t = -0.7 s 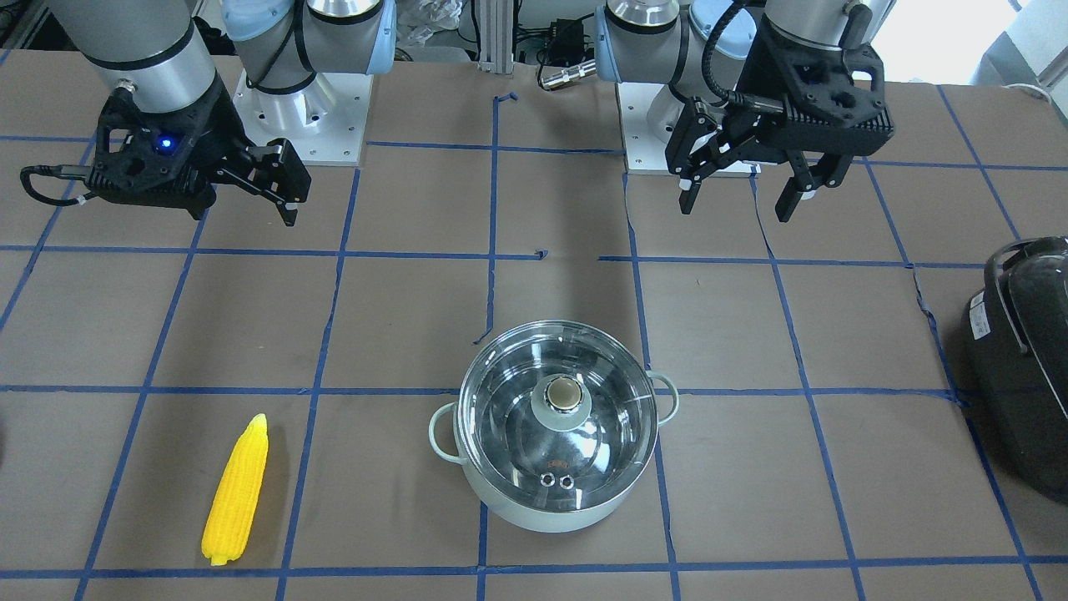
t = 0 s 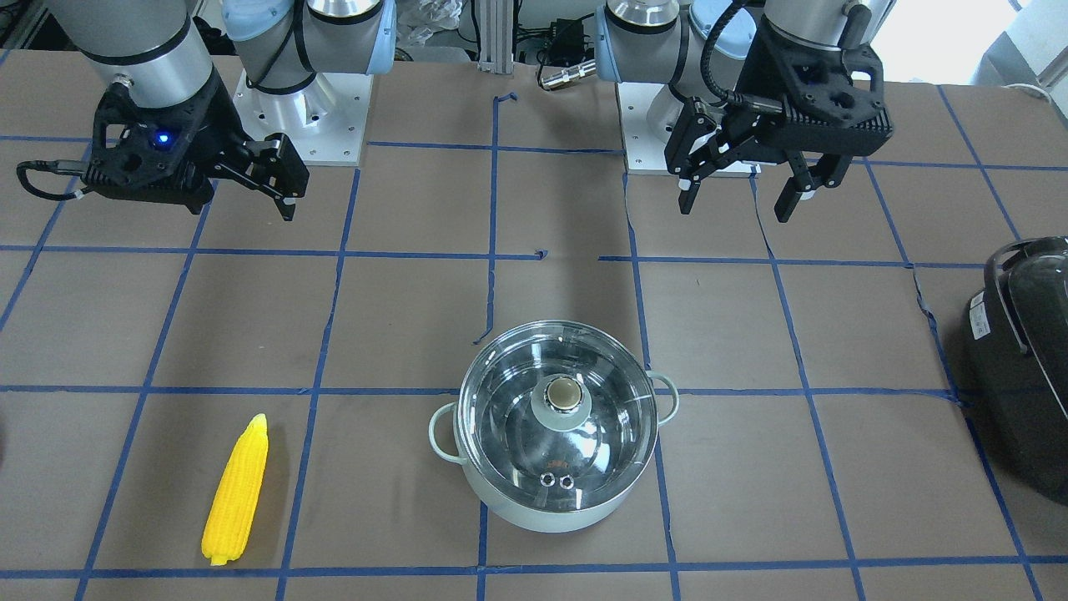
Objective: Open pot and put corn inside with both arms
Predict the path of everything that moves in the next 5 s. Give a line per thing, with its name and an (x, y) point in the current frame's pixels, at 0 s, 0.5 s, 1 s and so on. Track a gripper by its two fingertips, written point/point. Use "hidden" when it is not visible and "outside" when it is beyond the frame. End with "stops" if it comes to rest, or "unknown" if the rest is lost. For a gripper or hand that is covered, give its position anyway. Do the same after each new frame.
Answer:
robot's left gripper: (774, 218)/(687, 210) (771, 219)/(685, 212) (770, 215)/(686, 209) (769, 198)/(686, 193) (763, 204)/(681, 200) (764, 212)/(679, 208) (705, 263)/(617, 258) (628, 351)/(547, 348) (598, 392)/(522, 391) (589, 398)/(519, 397) (578, 398)/(530, 396)
robot's right gripper: (289, 215)/(204, 209) (289, 214)/(204, 208) (289, 214)/(205, 208) (289, 214)/(205, 208) (290, 216)/(206, 210) (267, 246)/(182, 238) (249, 330)/(170, 319) (262, 416)/(189, 406) (273, 467)/(206, 457) (272, 486)/(210, 476) (263, 493)/(230, 487)

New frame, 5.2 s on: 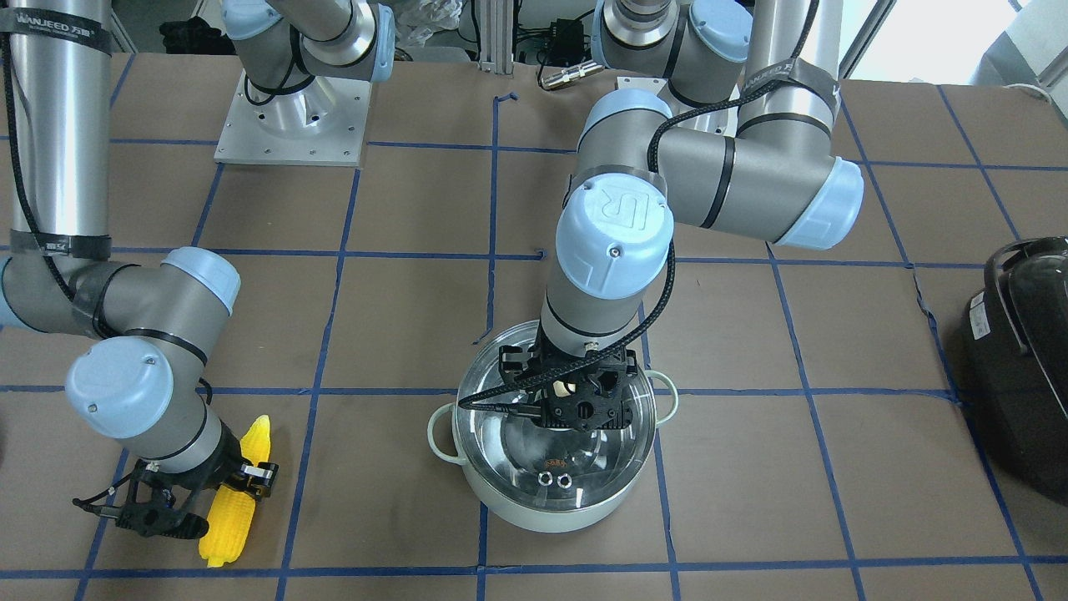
yellow corn cob: (235, 489) (211, 477) (295, 434) (467, 401) (524, 418) (561, 430) stops
glass pot lid: (557, 412) (562, 415) (674, 410) (816, 399) (818, 401) (814, 401) (805, 399) stops
robot's left gripper: (578, 394)/(532, 393) (587, 394)/(546, 393) (727, 384)/(685, 385) (844, 379)/(808, 381) (855, 387)/(825, 389) (833, 385)/(804, 386) (830, 381)/(799, 383) (855, 380)/(810, 383) (826, 354)/(768, 358) (737, 270)/(666, 271) (750, 201)/(676, 200)
robot's right gripper: (257, 495)/(228, 489) (237, 478)/(206, 471) (324, 422)/(295, 416) (480, 375)/(451, 373) (546, 389)/(519, 390) (568, 394)/(543, 396) (586, 389)/(531, 396) (536, 369)/(457, 371) (352, 299)/(259, 296) (285, 235)/(196, 230) (275, 223)/(186, 219)

